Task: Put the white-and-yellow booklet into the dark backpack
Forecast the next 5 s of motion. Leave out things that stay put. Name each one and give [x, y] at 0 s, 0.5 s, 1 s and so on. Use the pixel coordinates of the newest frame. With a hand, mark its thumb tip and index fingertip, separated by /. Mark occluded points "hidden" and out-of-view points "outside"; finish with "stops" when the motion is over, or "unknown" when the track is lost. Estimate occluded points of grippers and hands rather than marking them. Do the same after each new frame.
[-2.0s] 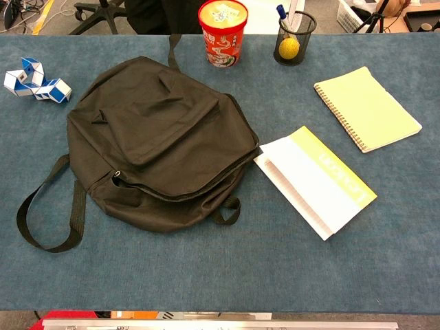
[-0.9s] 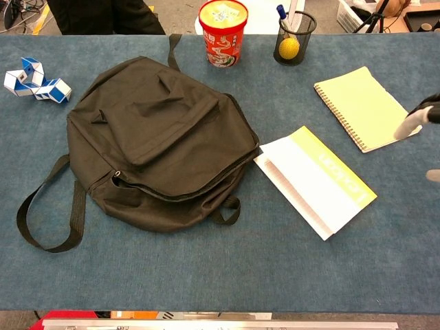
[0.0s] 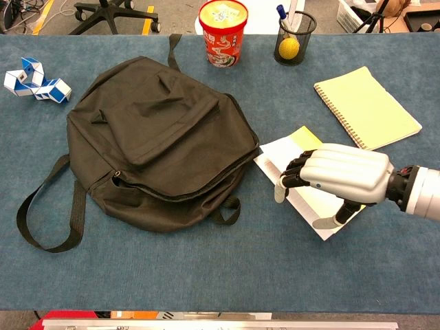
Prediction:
white-and-yellow booklet: [316, 181] [319, 177] [335, 148] [335, 148] [335, 148] [335, 148] [335, 148] [335, 148] [334, 147] [326, 145] [309, 140]
yellow spiral notebook: [367, 109] [367, 109] [375, 104] stops
right robot hand: [315, 224]/[279, 199] [310, 203]/[278, 180] [329, 158]/[305, 131] [386, 152]/[346, 112] [419, 153]/[367, 105] [414, 162]/[362, 119] [402, 165]/[354, 122] [396, 167]/[350, 125] [390, 170]/[344, 130] [375, 176]/[328, 136] [346, 180]/[297, 137]

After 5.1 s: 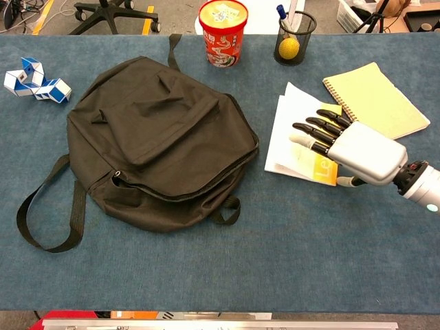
white-and-yellow booklet: [305, 138] [300, 131] [300, 131] [300, 131] [300, 131] [297, 131] [288, 127] [272, 122] [250, 120] [249, 121] [258, 114]
right robot hand: [339, 181]/[291, 137] [305, 177]/[261, 127] [333, 160]/[290, 109] [342, 146]/[301, 98] [338, 144]/[298, 99] [331, 142]/[291, 100] [322, 136]/[285, 99] [308, 127]/[278, 98] [290, 115]/[271, 100] [286, 113]/[280, 110] [294, 108]/[290, 105]

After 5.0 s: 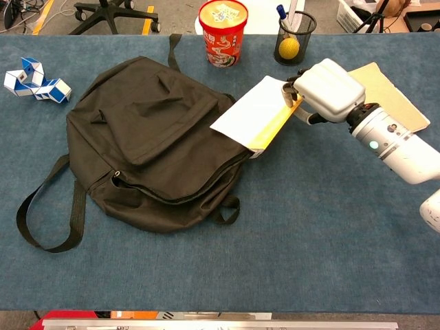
white-and-yellow booklet: [258, 114] [270, 102] [287, 76] [319, 32] [357, 1] [371, 0] [377, 0] [383, 0] [385, 0] hidden hidden
right robot hand: [294, 108]/[290, 105] [302, 91]/[299, 86] [318, 68]/[315, 60] [353, 26]/[349, 15] outside outside outside outside outside outside outside
left robot hand: outside outside outside outside [30, 181]/[63, 141] [95, 200]/[139, 156] [133, 207]/[181, 160] [154, 204]/[193, 162] [169, 186]/[190, 157] [173, 155]/[170, 144] [167, 140]/[161, 131]

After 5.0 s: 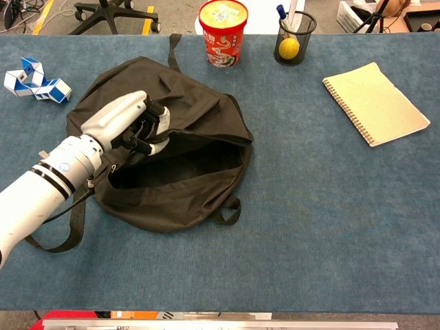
white-and-yellow booklet: hidden [387, 7] [362, 60] [316, 119] [259, 129] [249, 139] [229, 145] [207, 141] [194, 126] [184, 130] [173, 122]
dark backpack: [159, 144] [159, 133] [157, 126] [156, 124] [155, 122] [154, 122] [152, 125] stops
right robot hand: outside outside [405, 54]/[404, 36] [351, 111]/[351, 89] [299, 120]/[302, 103] [283, 129]/[288, 120] [258, 133]/[265, 129] [235, 128]/[242, 127] [222, 115]/[230, 116] [210, 120]/[219, 120] [200, 111]/[208, 113]
left robot hand: [167, 140]/[161, 131] [129, 87]/[115, 75] [113, 80]/[97, 67] [109, 78]/[93, 65] [105, 78]/[87, 65] [103, 79]/[86, 66] [103, 84]/[84, 70] [104, 90]/[85, 75] [108, 94]/[89, 79] [106, 93]/[87, 77] [103, 95]/[83, 79]

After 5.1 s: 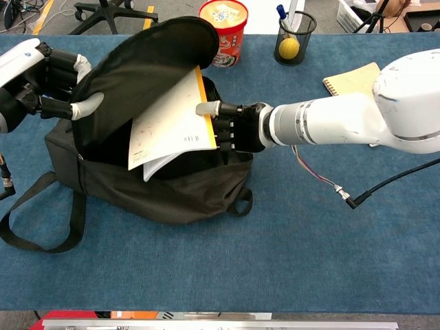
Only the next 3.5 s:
white-and-yellow booklet: [171, 120] [172, 129] [175, 135] [178, 140] [179, 145] [179, 145] hidden hidden
dark backpack: [149, 126] [149, 129] [149, 133] [149, 139] [150, 147] [152, 153] stops
right robot hand: [198, 109]/[206, 112] [200, 103]/[205, 116] [217, 125]/[209, 114] [248, 136]/[228, 102] [308, 116]/[278, 71] [369, 98]/[339, 48] [404, 84]/[374, 36] outside
left robot hand: [102, 96]/[82, 80] [102, 98]/[83, 82] [103, 102]/[84, 86] [107, 117]/[91, 101] [119, 153]/[118, 125] [128, 182]/[159, 114] [97, 146]/[115, 71] [20, 109]/[27, 41]

